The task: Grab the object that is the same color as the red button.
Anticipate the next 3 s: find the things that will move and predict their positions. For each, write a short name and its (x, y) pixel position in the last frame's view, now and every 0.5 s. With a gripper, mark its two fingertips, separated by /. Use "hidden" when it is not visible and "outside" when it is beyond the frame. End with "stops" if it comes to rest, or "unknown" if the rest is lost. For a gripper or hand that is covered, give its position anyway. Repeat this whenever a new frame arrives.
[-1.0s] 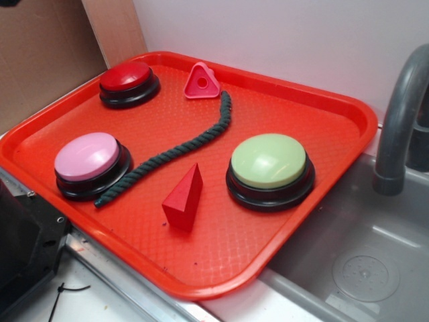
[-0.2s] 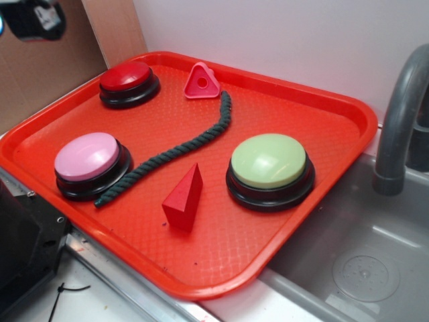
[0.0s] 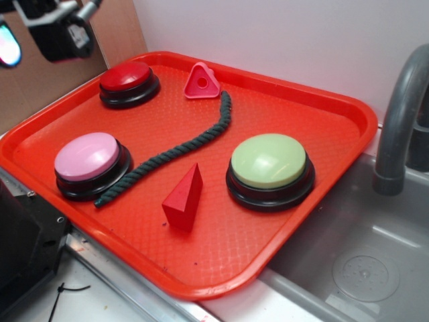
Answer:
red triangular block: (184, 199) (184, 199) (184, 199) (183, 199) (162, 176) (108, 114) (65, 66)
robot's right gripper: (7, 62)/(64, 52) (81, 129)/(142, 116) (135, 181)/(195, 176) (159, 217)/(215, 218) (161, 213)/(195, 215) (99, 133)/(128, 139) (40, 73)/(68, 74)

